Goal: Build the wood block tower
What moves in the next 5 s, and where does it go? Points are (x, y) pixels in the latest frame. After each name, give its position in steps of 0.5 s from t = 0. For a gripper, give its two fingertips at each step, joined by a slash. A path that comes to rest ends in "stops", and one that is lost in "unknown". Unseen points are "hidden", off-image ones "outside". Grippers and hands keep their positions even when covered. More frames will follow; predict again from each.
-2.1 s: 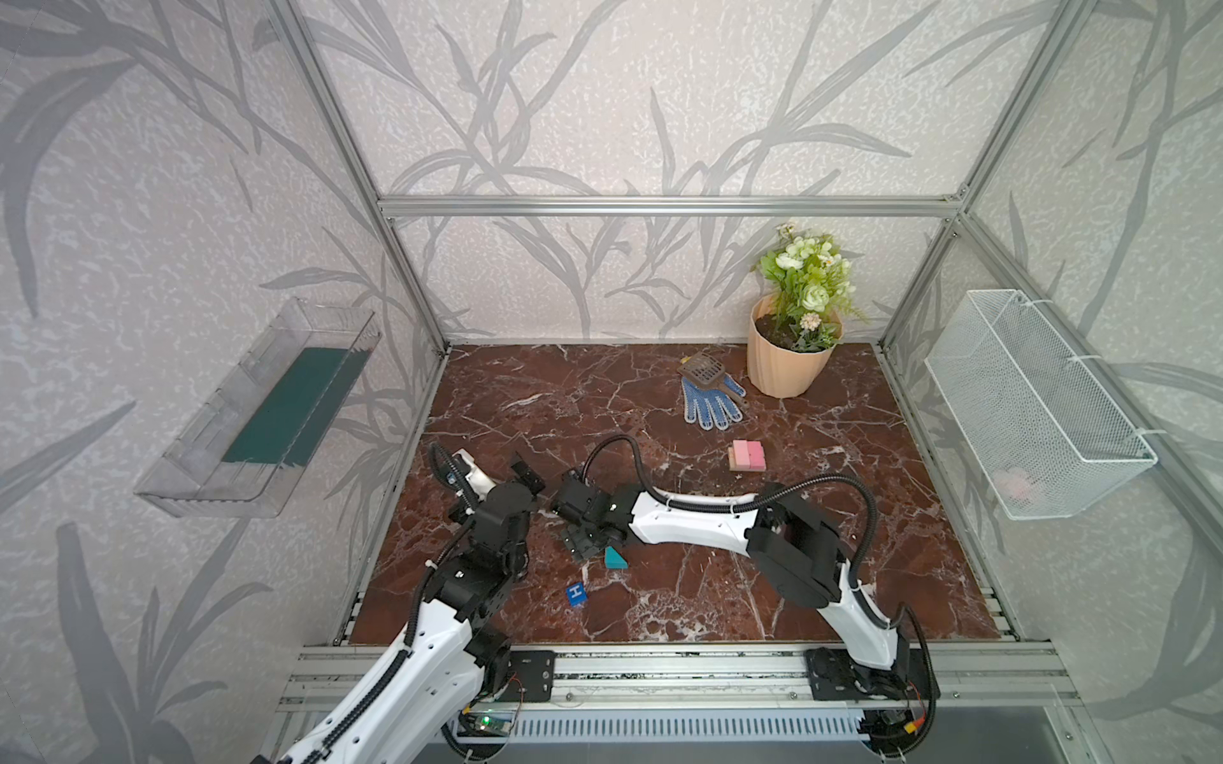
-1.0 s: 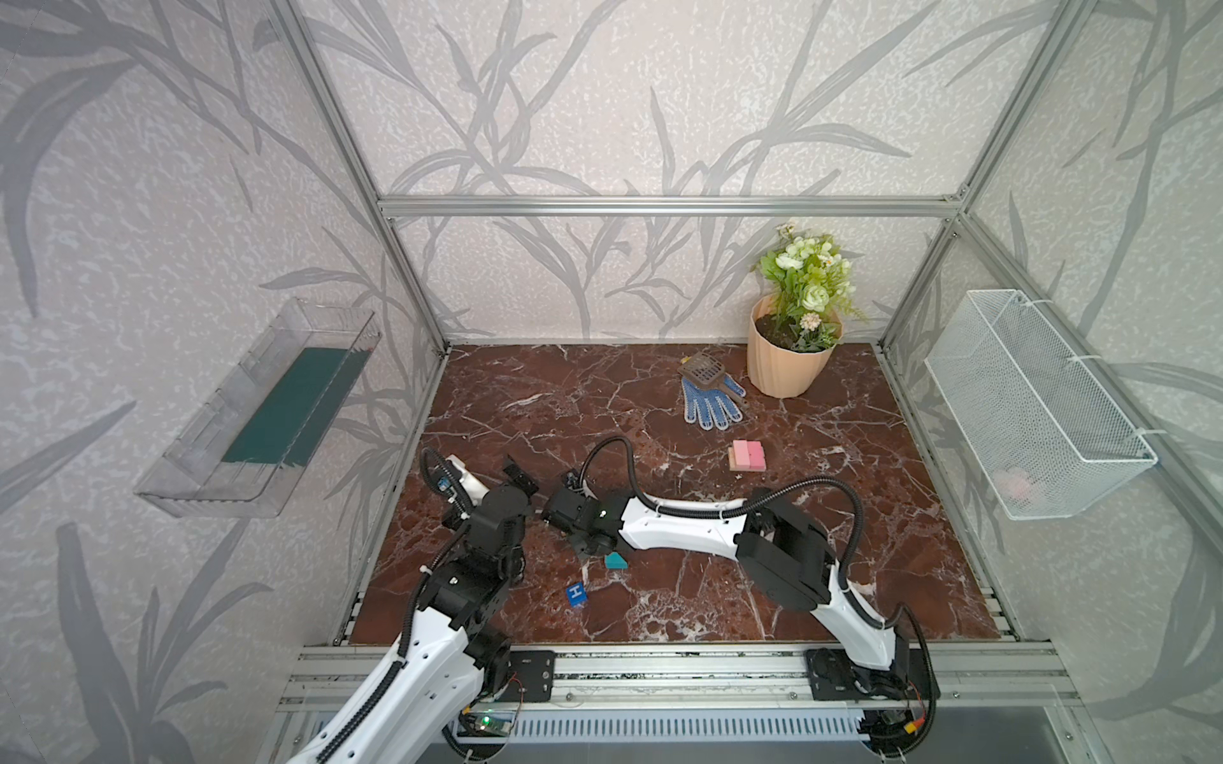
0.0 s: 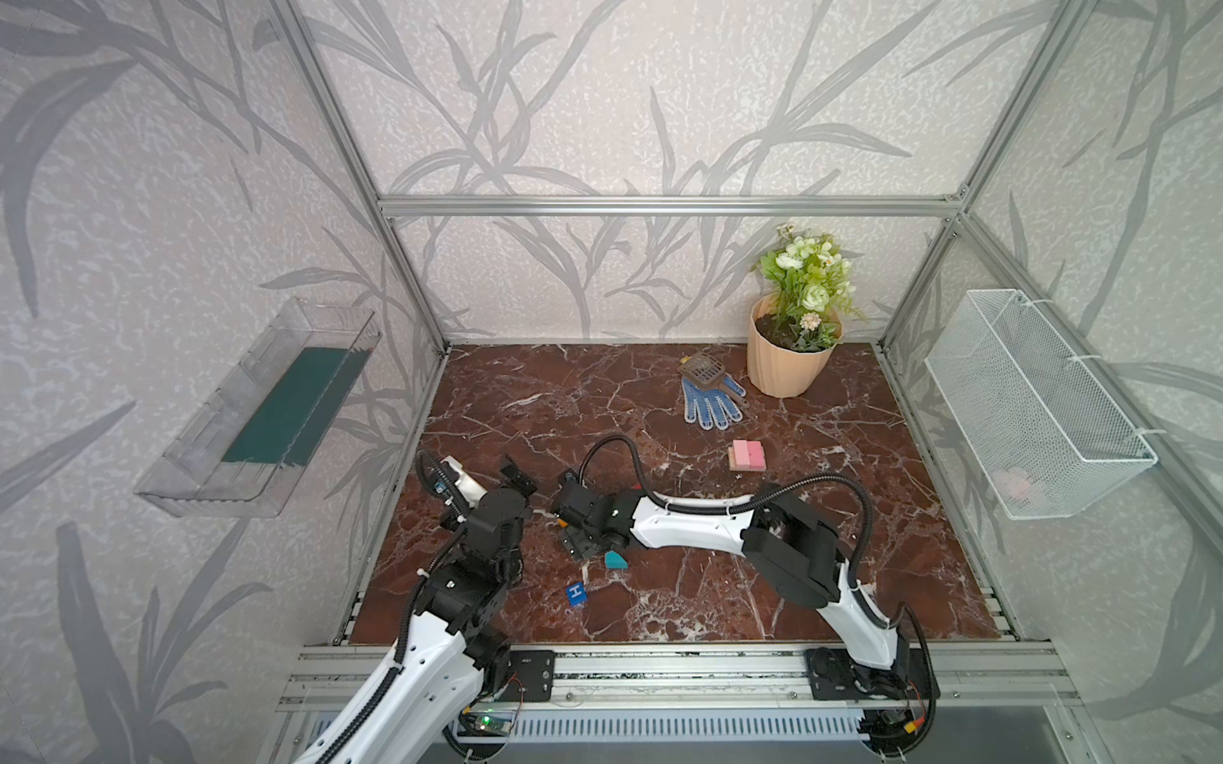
robot's left gripper: (462, 490)/(505, 456) (462, 490)/(505, 456) (456, 490)/(499, 455) (459, 490)/(502, 455) (482, 477)/(526, 451) (537, 460)/(578, 448) (574, 455)/(609, 448) stops
robot's right gripper: (570, 540)/(604, 515) (559, 535)/(595, 507) (555, 524)/(578, 506) (564, 524)/(586, 507) (611, 485)/(637, 471) (726, 451)/(756, 447) (749, 447)/(778, 447) (732, 444)/(758, 443) stops

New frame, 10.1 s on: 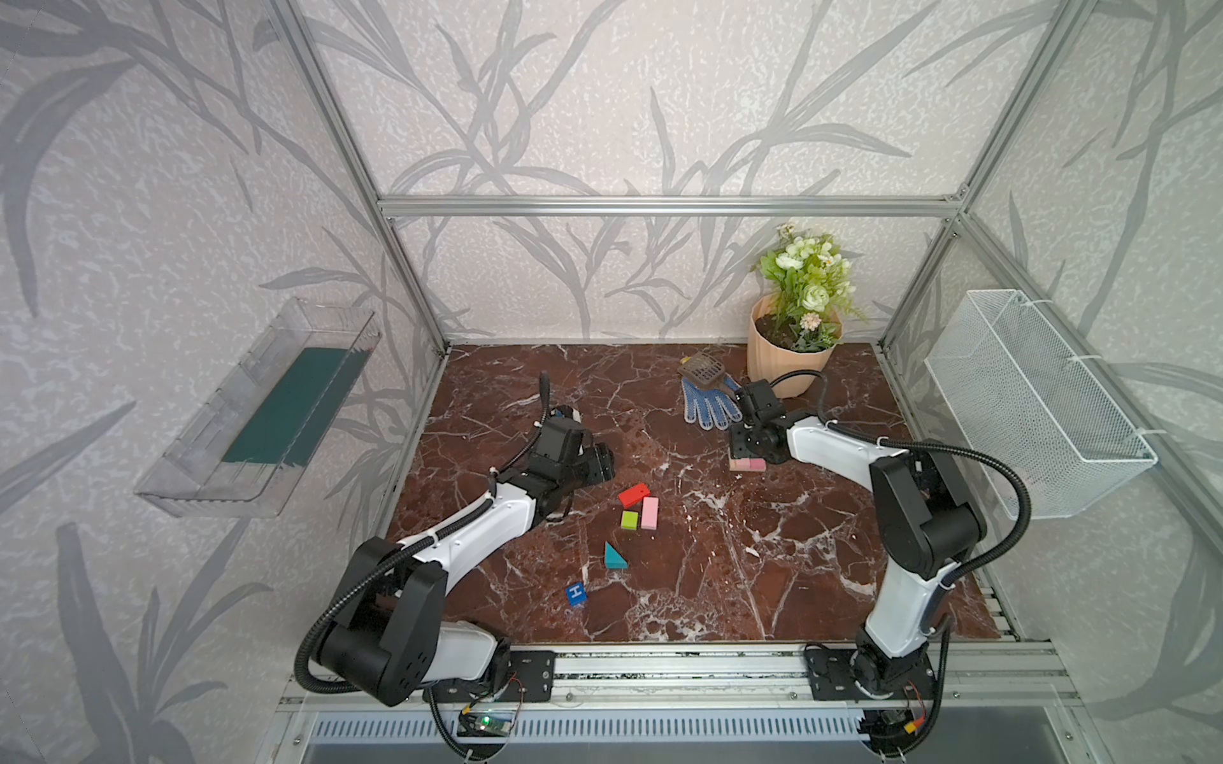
robot's left gripper: (580, 462)/(612, 455) (580, 463)/(612, 456) (580, 463)/(612, 456) (580, 463)/(613, 456) (580, 463)/(612, 456) (548, 464)/(587, 451) (502, 481)/(545, 457) stops
robot's right gripper: (736, 444)/(762, 443) (734, 444)/(764, 443) (734, 444)/(763, 443) (734, 444)/(763, 443) (738, 444)/(776, 442) (680, 456)/(722, 446) (611, 499)/(648, 479) (611, 497)/(646, 478) (616, 497)/(641, 484) stops

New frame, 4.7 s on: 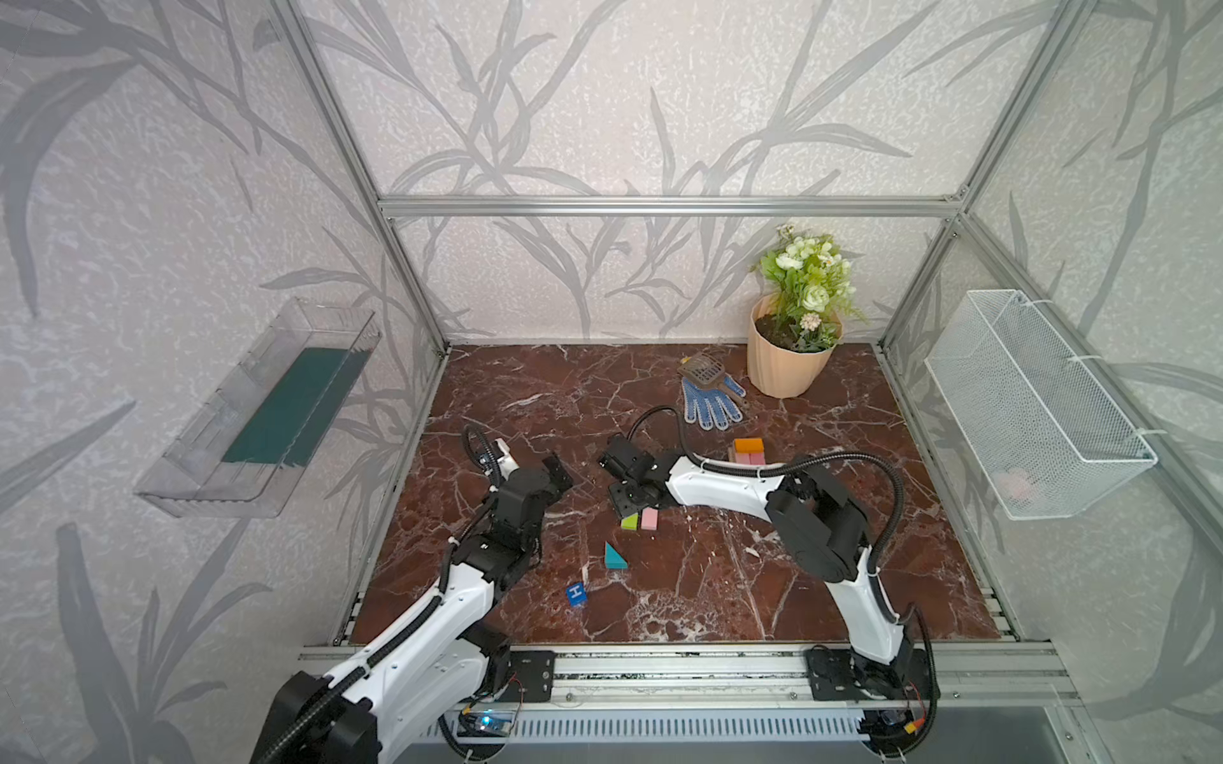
robot's right gripper: (617, 500)/(643, 487) (627, 499)/(652, 487) (677, 463)/(706, 454) (766, 451)/(796, 452) (756, 462)/(784, 462) (744, 455)/(771, 455) stops

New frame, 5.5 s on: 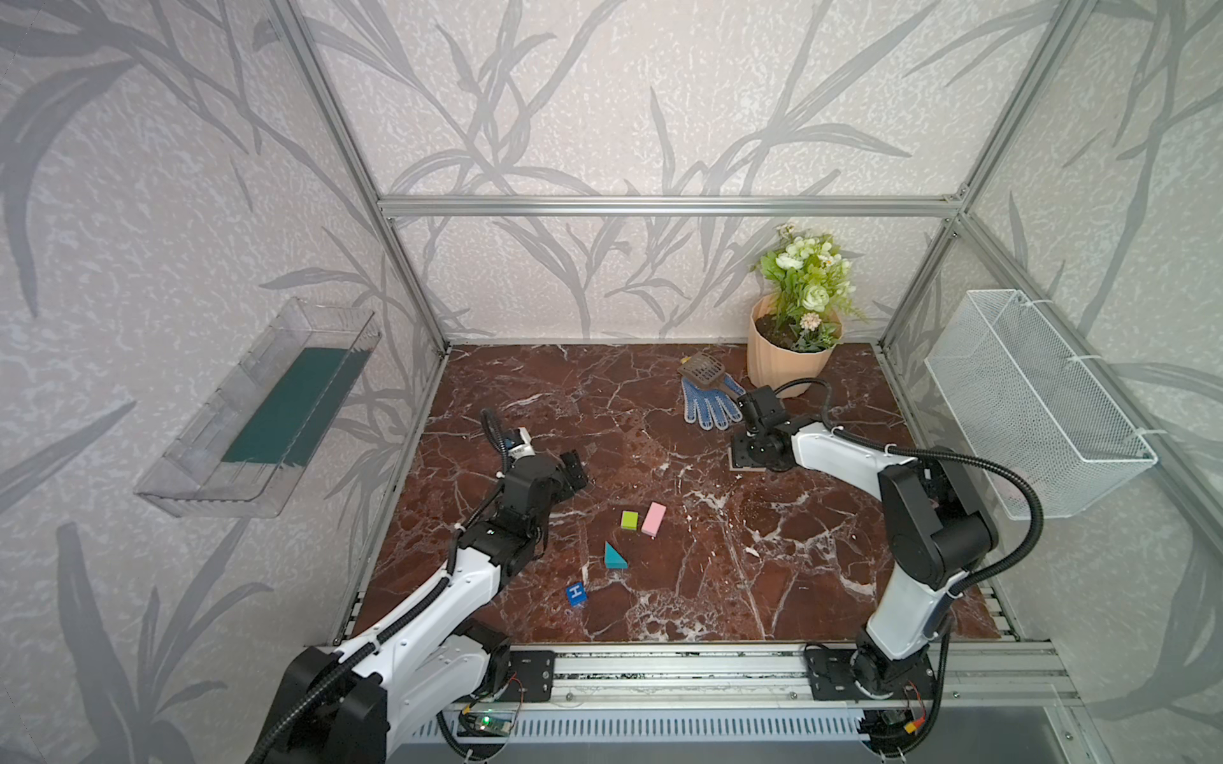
robot's right gripper: (737, 453)/(763, 453) (731, 454)/(768, 453) (737, 459)/(779, 457) (743, 459)/(776, 458) (745, 466)/(775, 465) (742, 464)/(771, 463) (742, 464)/(770, 462) (751, 470)/(775, 469) (767, 467)/(789, 469) stops

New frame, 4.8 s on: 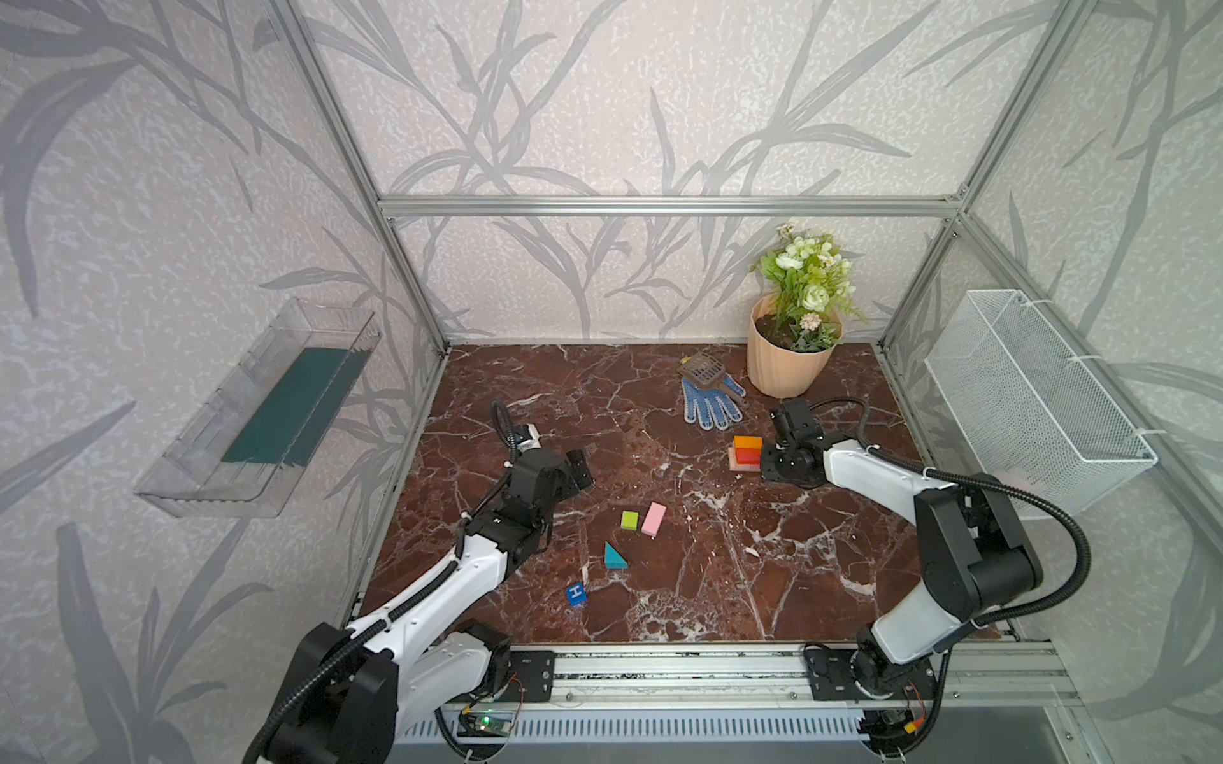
robot's left gripper: (539, 470)/(581, 453) (539, 470)/(581, 453) (538, 469)/(581, 453) (534, 467)/(577, 449) (507, 478)/(551, 453) (512, 479)/(556, 456) stops
robot's right gripper: (766, 467)/(785, 469) (761, 466)/(782, 469) (751, 477)/(779, 478) (663, 532)/(690, 517) (625, 529)/(647, 512) (617, 533)/(641, 511) (623, 524)/(644, 506) (630, 507)/(649, 494) (629, 514)/(648, 501) (637, 513)/(649, 506) (662, 480)/(677, 474)

